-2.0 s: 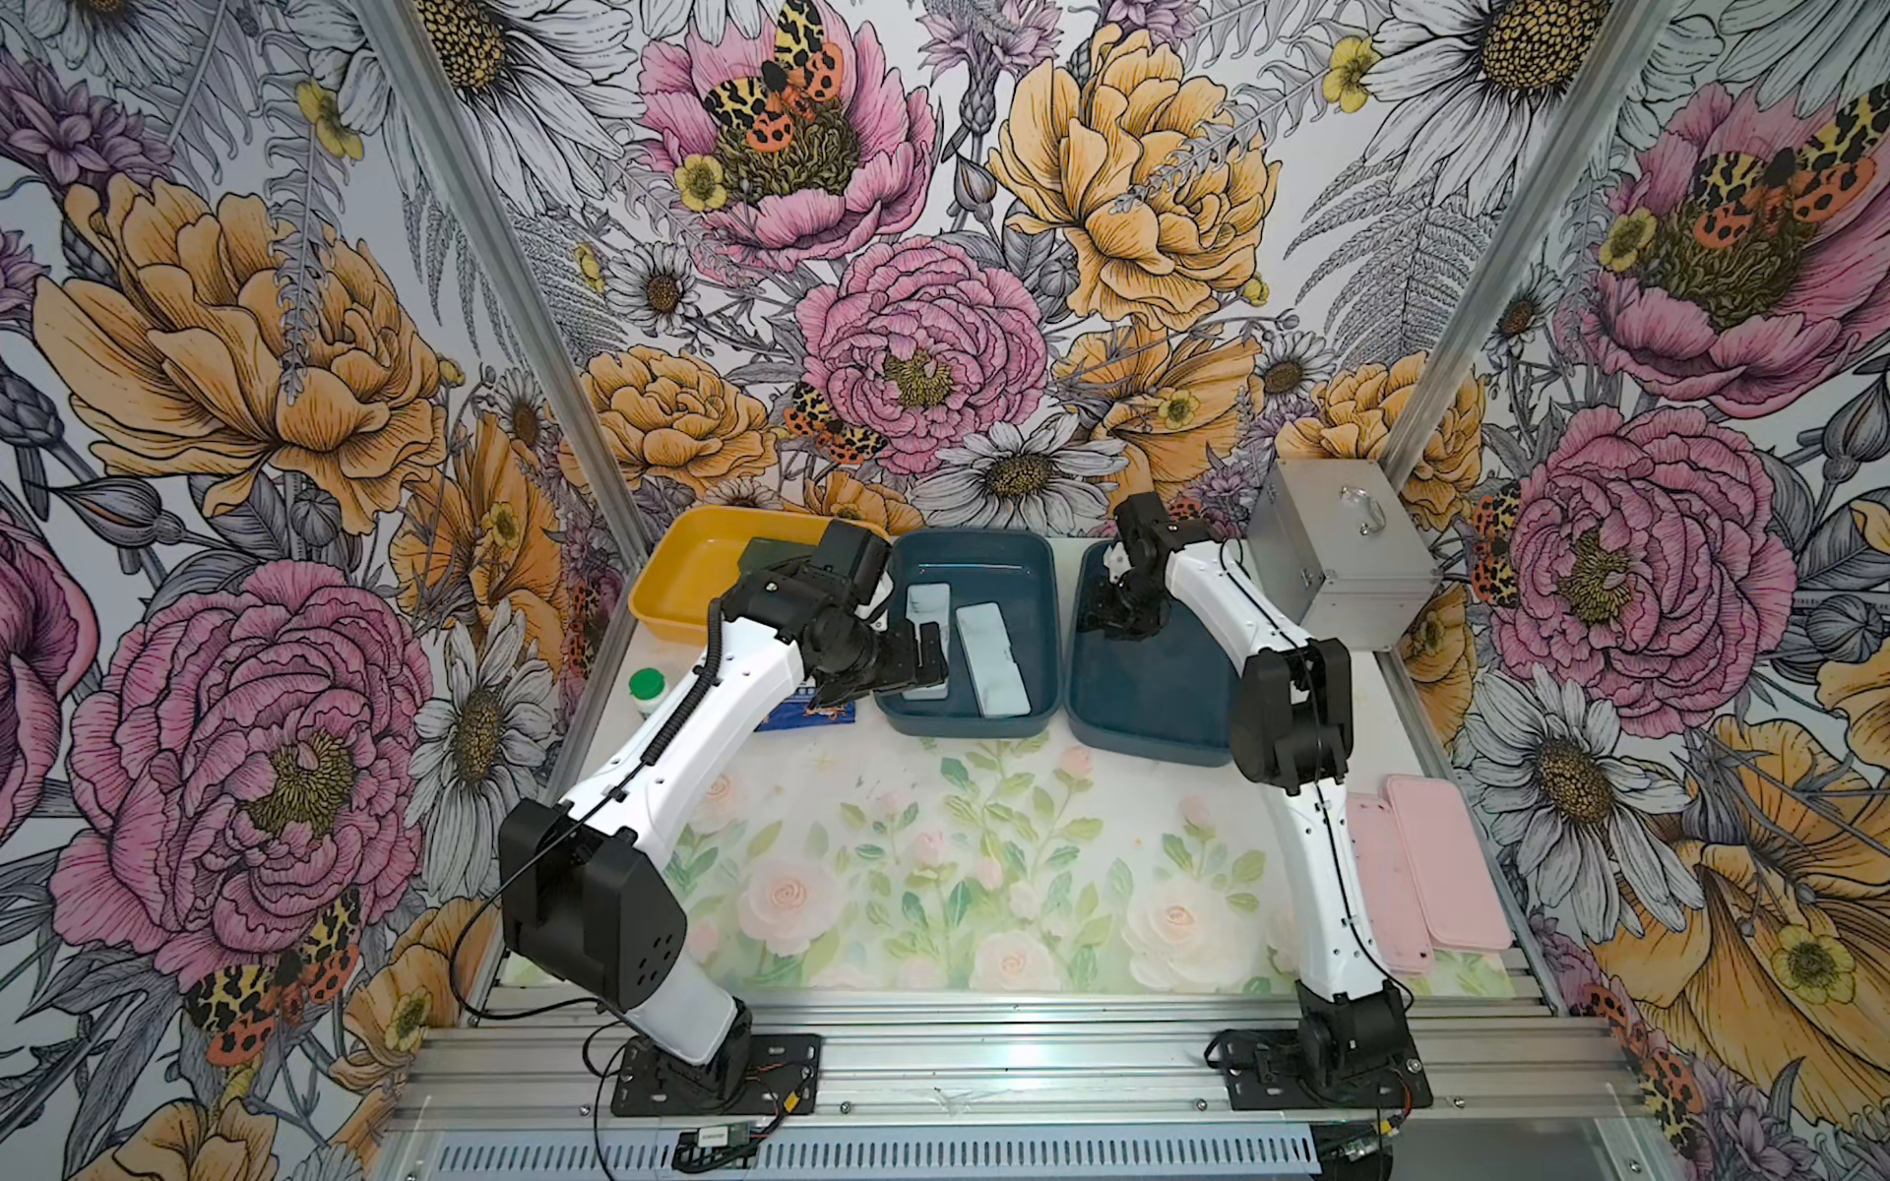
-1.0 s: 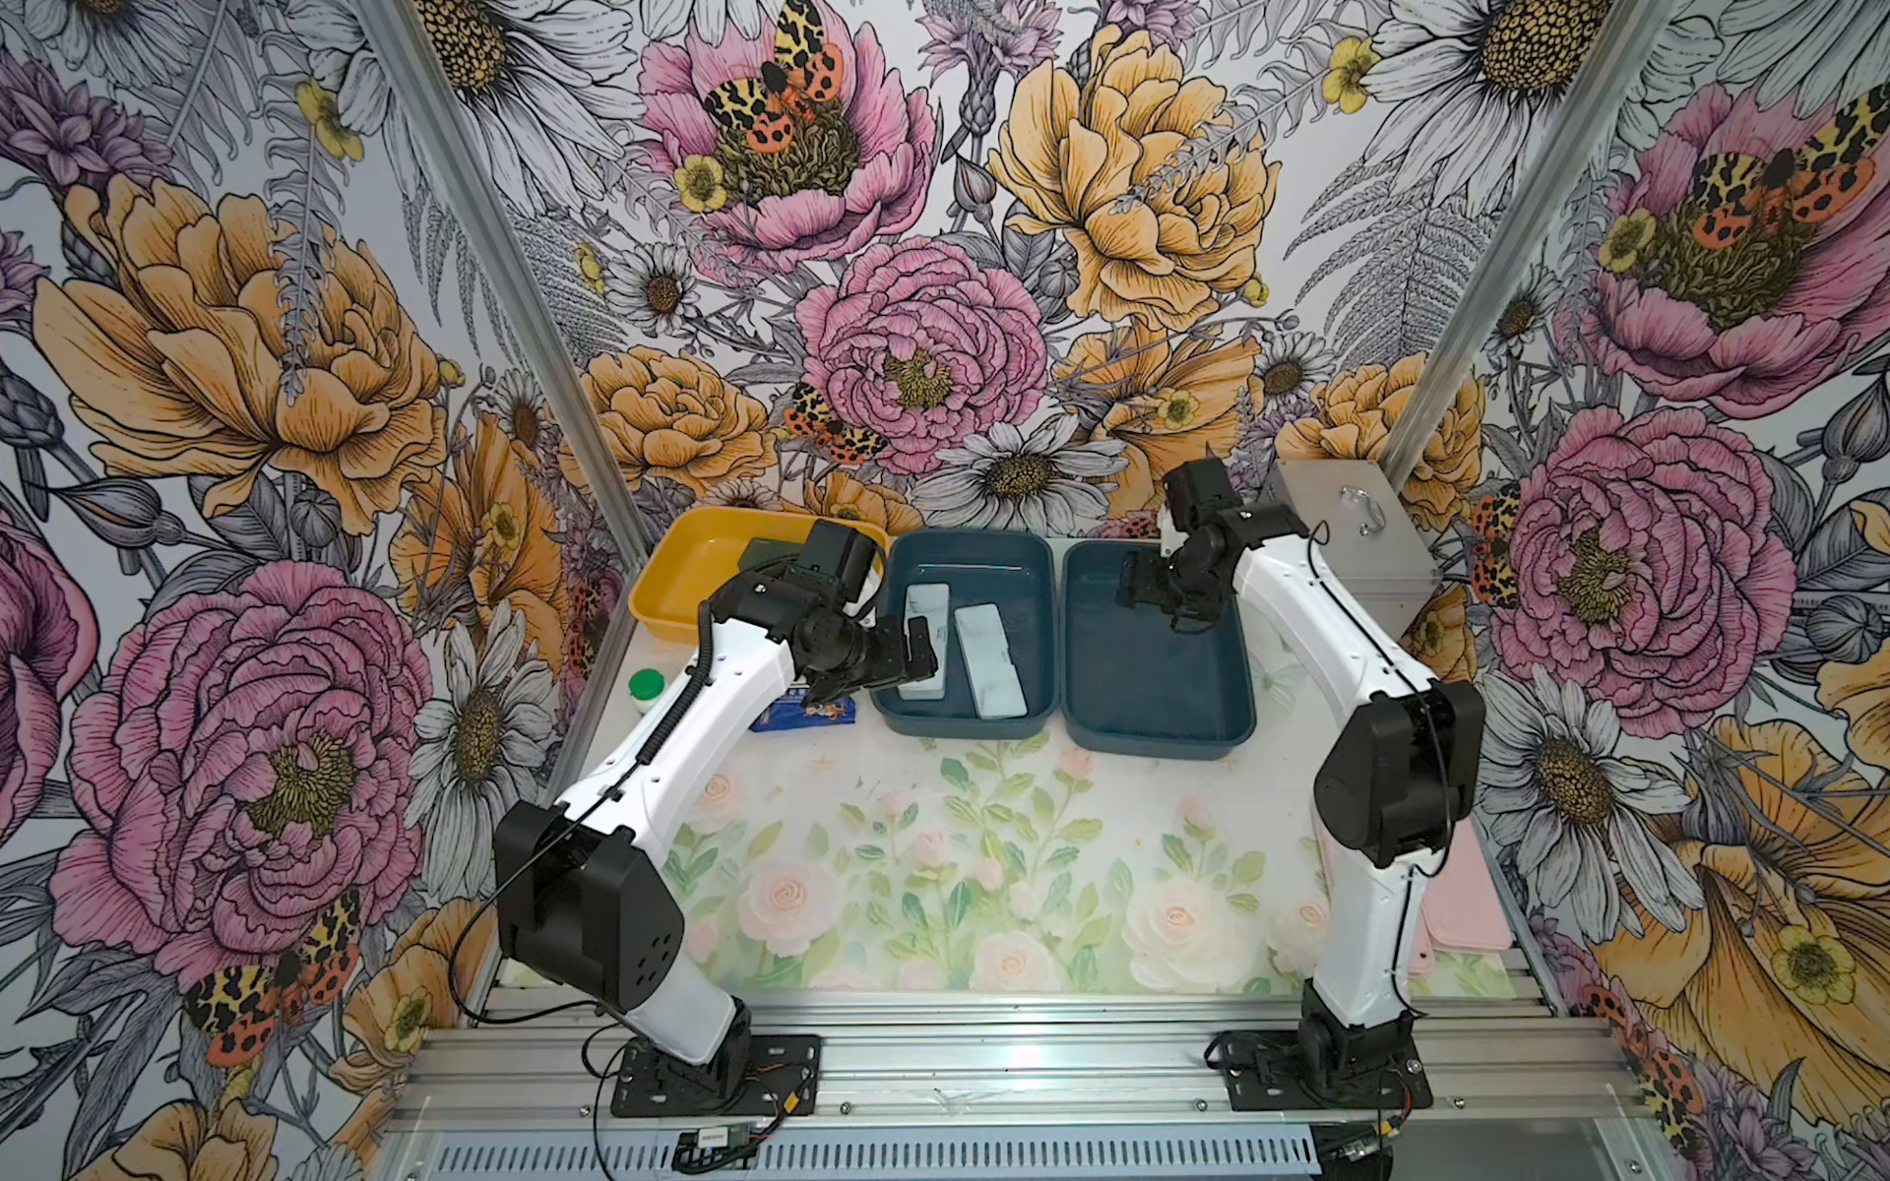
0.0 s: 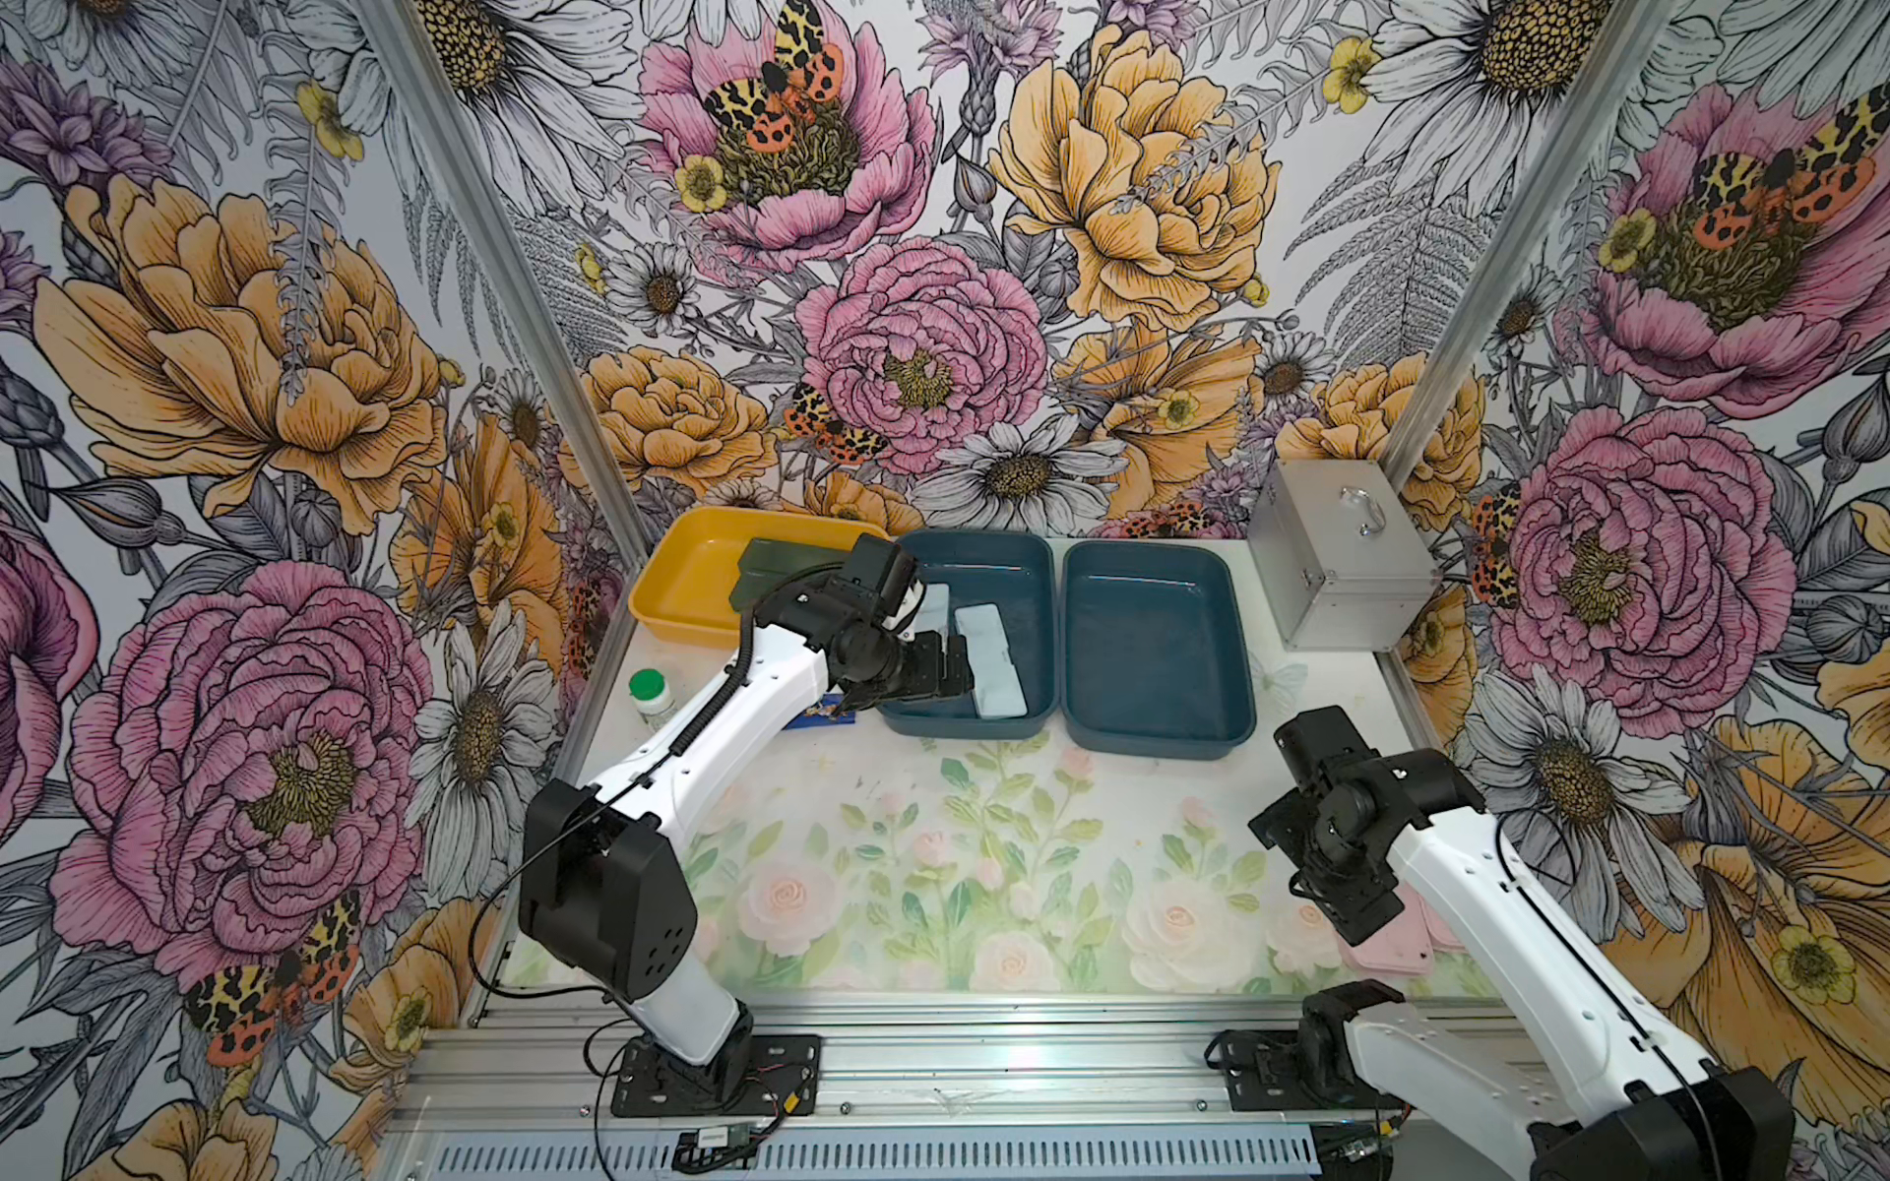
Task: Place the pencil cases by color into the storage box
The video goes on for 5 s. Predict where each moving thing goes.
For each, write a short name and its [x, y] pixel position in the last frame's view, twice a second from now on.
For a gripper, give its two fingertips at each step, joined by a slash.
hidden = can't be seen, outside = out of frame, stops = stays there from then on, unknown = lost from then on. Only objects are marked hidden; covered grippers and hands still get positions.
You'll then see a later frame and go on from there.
robot's left gripper: [899, 692]/[972, 683] [896, 694]/[967, 685] [883, 695]/[953, 683] [881, 694]/[952, 681] [883, 695]/[953, 681] [883, 696]/[953, 683] [879, 695]/[948, 681] [877, 693]/[946, 678] [867, 689]/[935, 673] [858, 689]/[927, 671] [812, 698]/[876, 670]
robot's right gripper: [1274, 846]/[1339, 920] [1311, 835]/[1354, 914] [1359, 823]/[1398, 898] [1368, 845]/[1410, 919] [1362, 823]/[1405, 895] [1350, 799]/[1392, 870] [1338, 800]/[1384, 863] [1317, 805]/[1365, 859] [1271, 753]/[1325, 811] [1275, 700]/[1350, 724] [1308, 765]/[1387, 758]

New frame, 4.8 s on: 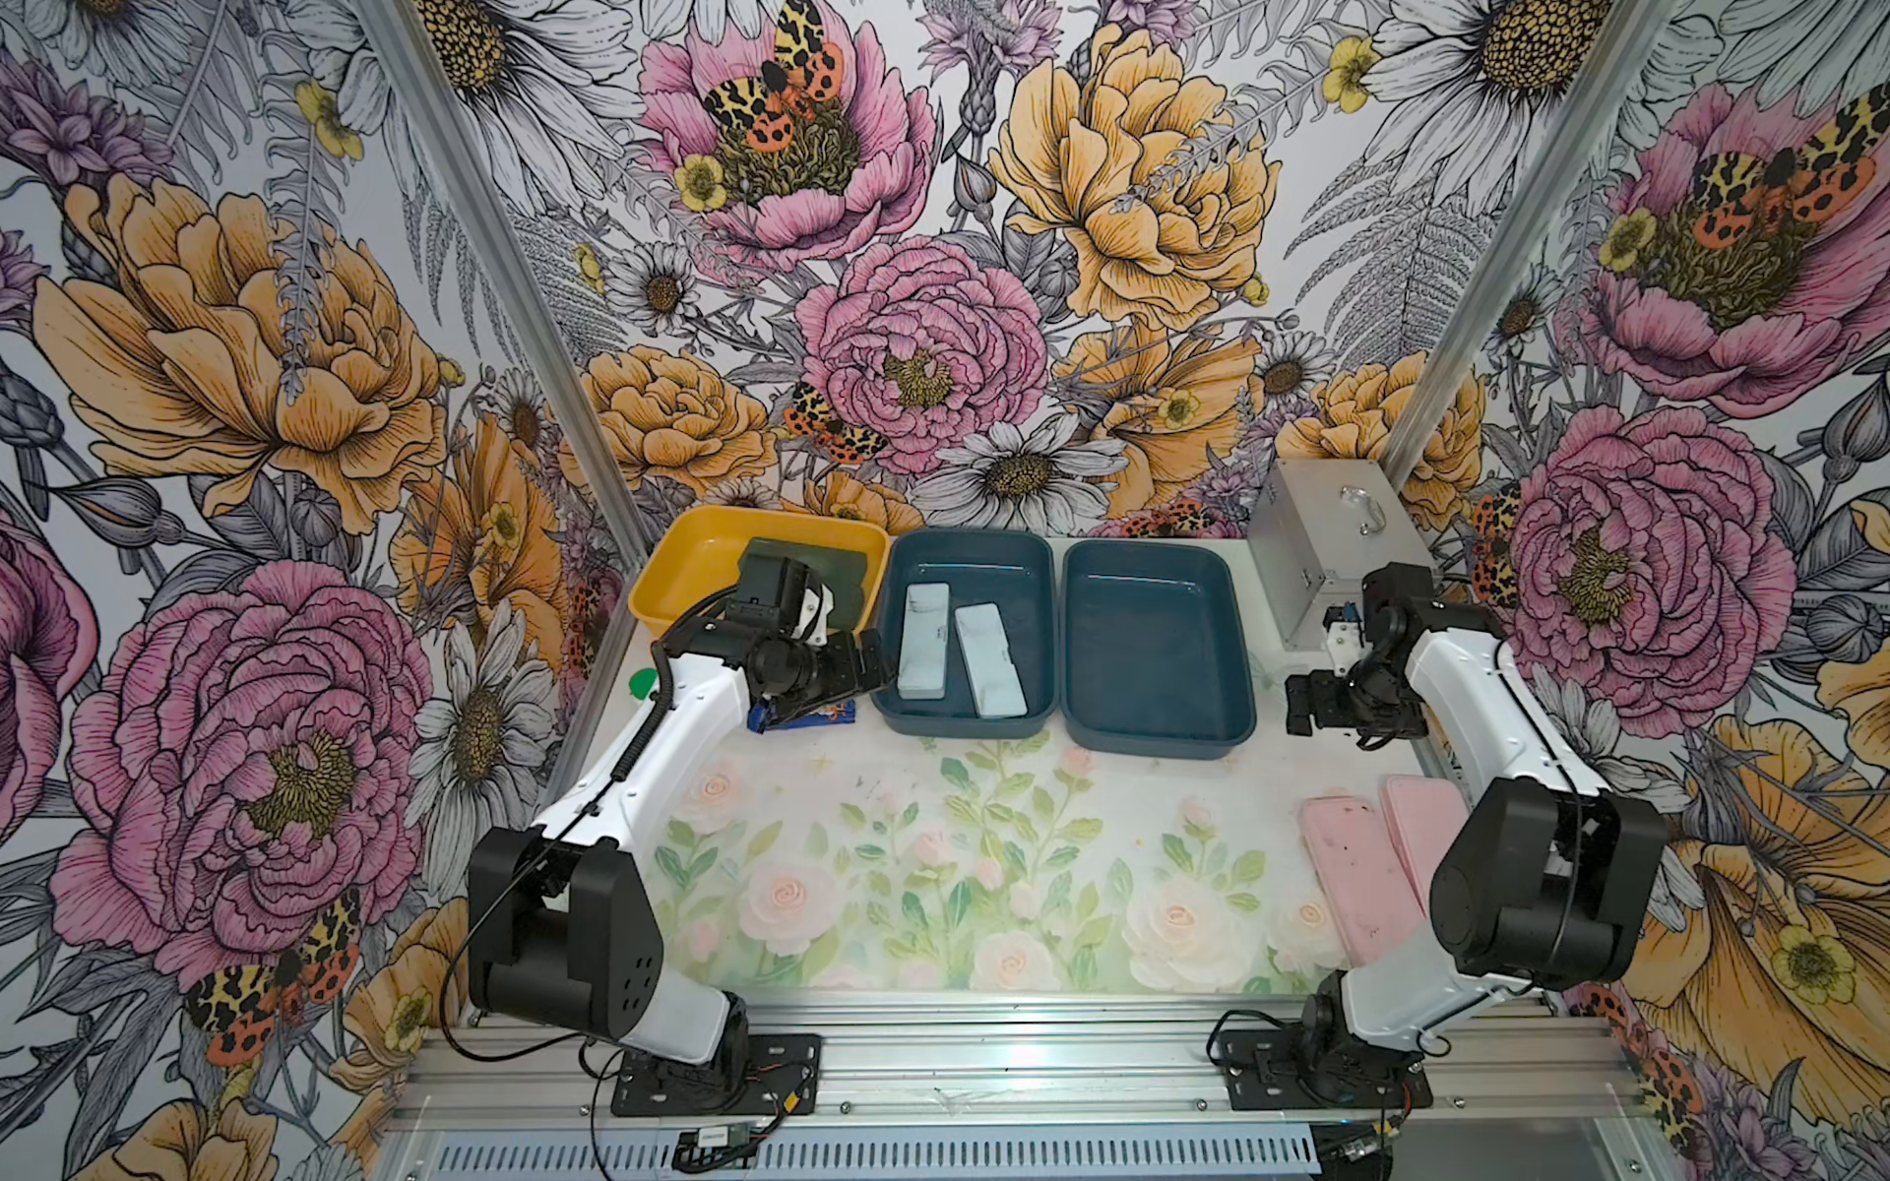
patterned pink pencil case: [1361, 880] [1361, 880] [1363, 882] [1364, 886] [1357, 880] [1327, 834] [1256, 736] [1171, 650] [1151, 651] [1130, 652] [1115, 651]
robot's right gripper: [1292, 729]/[1370, 732] [1315, 809]/[1389, 792] [1308, 843]/[1378, 826] [1311, 847]/[1378, 834] [1309, 846]/[1378, 835] [1275, 772]/[1344, 758] [1197, 658]/[1263, 645] [1129, 594]/[1185, 590] [1120, 607]/[1177, 612] [1112, 613]/[1166, 631] [1090, 594]/[1139, 619]

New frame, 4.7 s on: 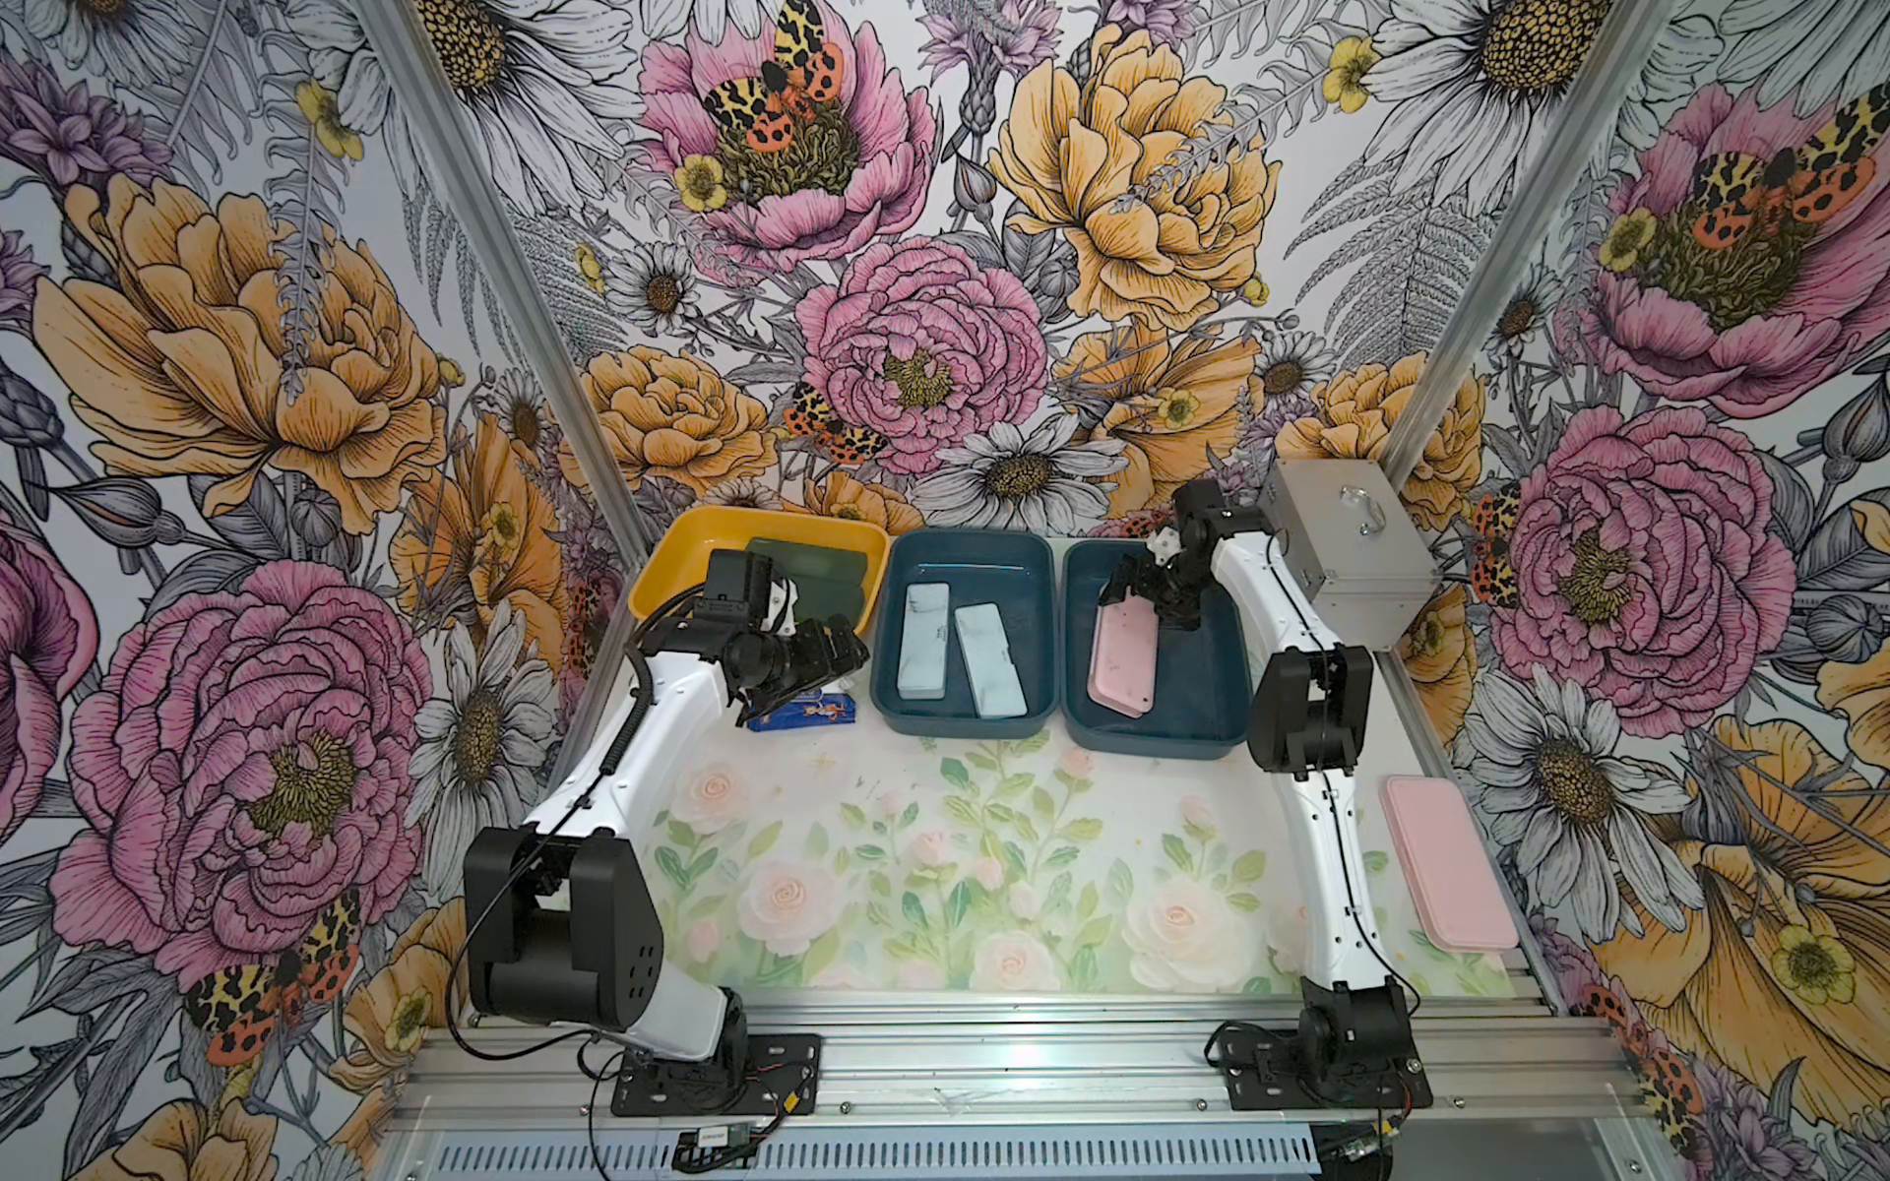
plain pink pencil case: [1447, 862] [1447, 862] [1447, 862] [1447, 862] [1447, 862] [1447, 862] [1447, 862] [1447, 862] [1442, 864] [1413, 849] [1364, 774]
robot's right gripper: [1102, 602]/[1153, 623] [1088, 588]/[1137, 614] [1127, 570]/[1189, 583] [1296, 684]/[1379, 686] [1351, 747]/[1436, 741] [1378, 790]/[1465, 789] [1378, 798]/[1462, 798] [1387, 807]/[1471, 810] [1383, 809]/[1463, 814] [1361, 800]/[1439, 811] [1329, 702]/[1404, 715]

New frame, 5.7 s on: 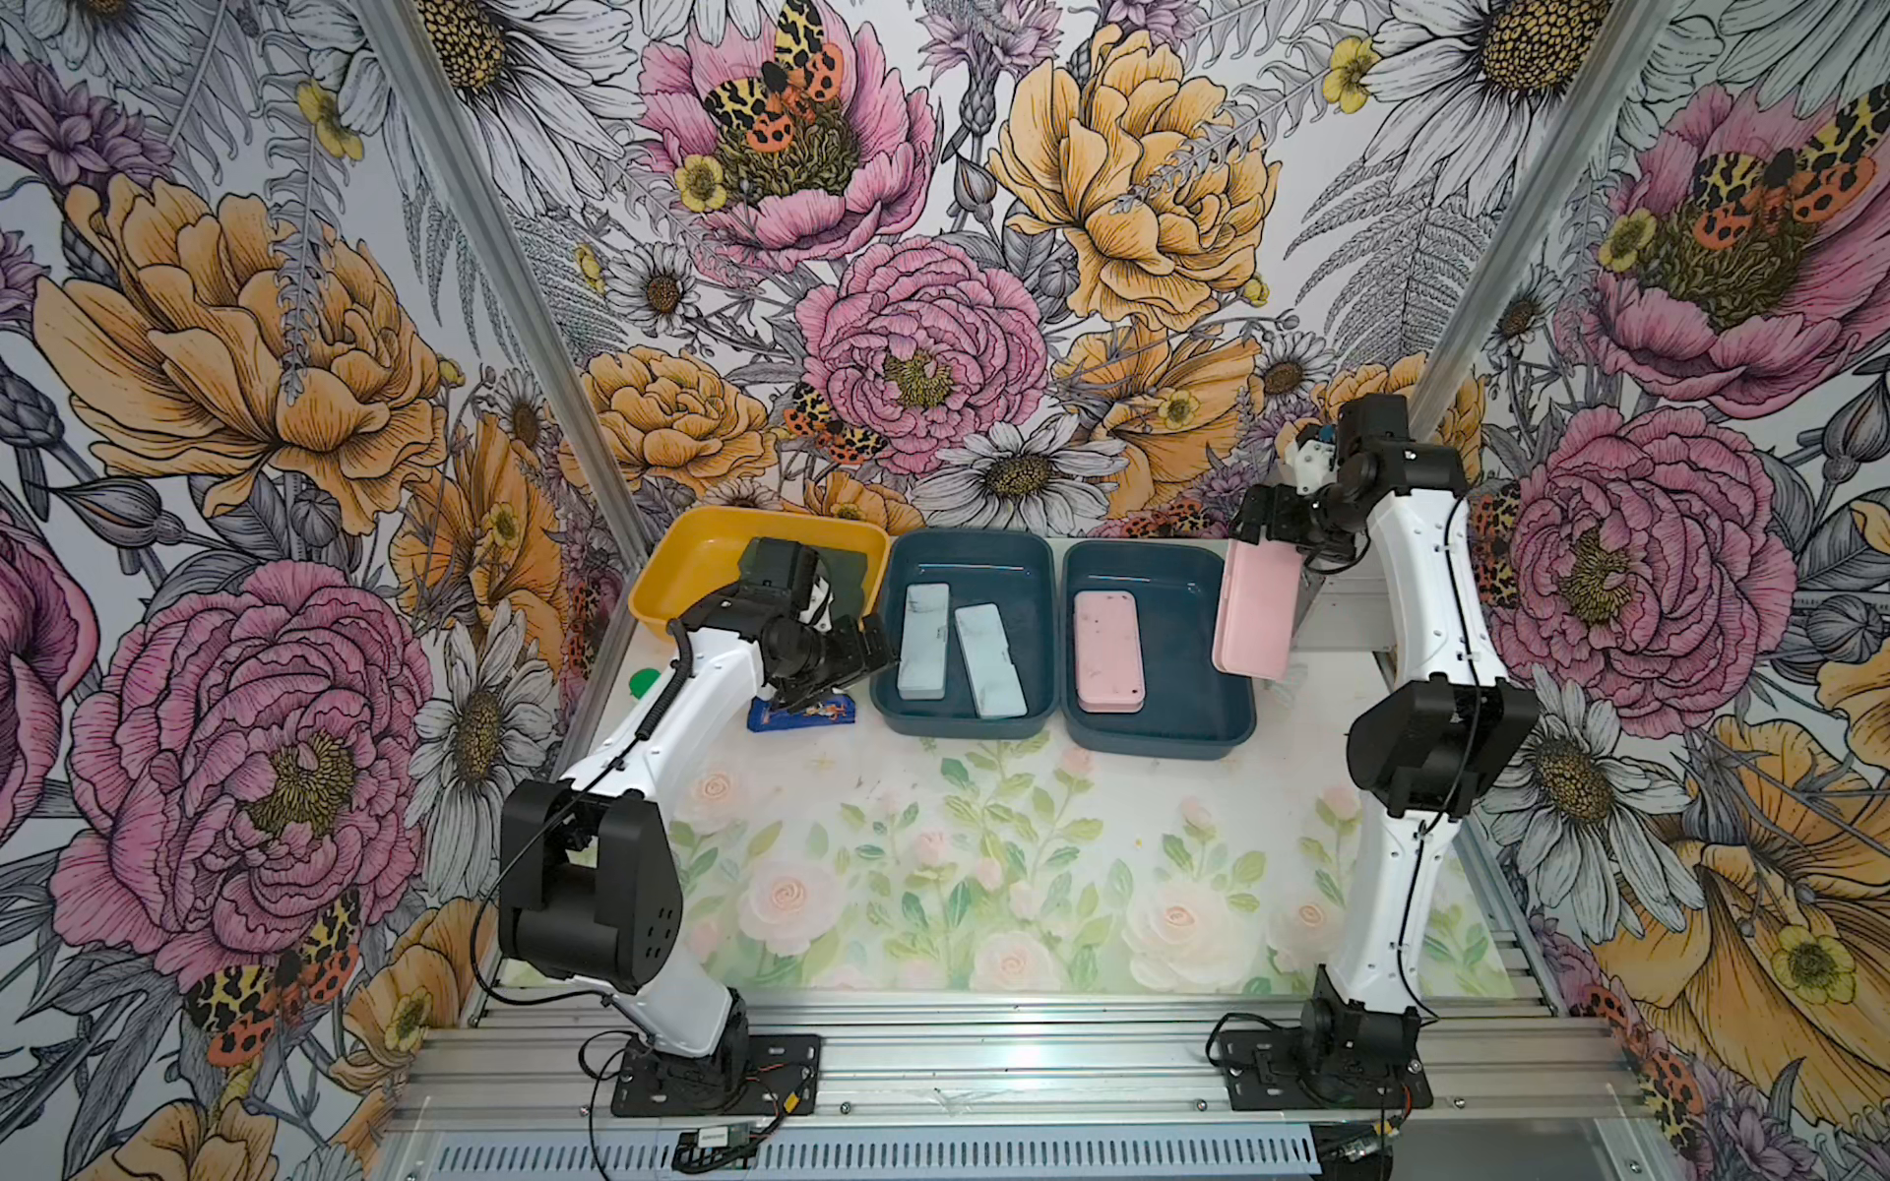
plain pink pencil case: [1258, 608] [1184, 621] [1175, 658] stops
robot's left gripper: [834, 688]/[898, 657] [824, 691]/[889, 659] [819, 690]/[883, 655] [816, 690]/[880, 653] [819, 690]/[883, 654] [785, 695]/[856, 662] [713, 689]/[801, 680] [644, 756]/[727, 728] [696, 722]/[773, 711] [725, 692]/[799, 691] [719, 687]/[793, 683]
robot's right gripper: [1231, 532]/[1295, 546] [1166, 551]/[1219, 572] [1153, 599]/[1206, 619] [1156, 619]/[1212, 635] [1167, 596]/[1230, 600] [1126, 585]/[1195, 578] [1153, 640]/[1229, 628] [1257, 697]/[1333, 707] [1274, 718]/[1355, 728] [1223, 703]/[1292, 698] [1209, 691]/[1278, 688]

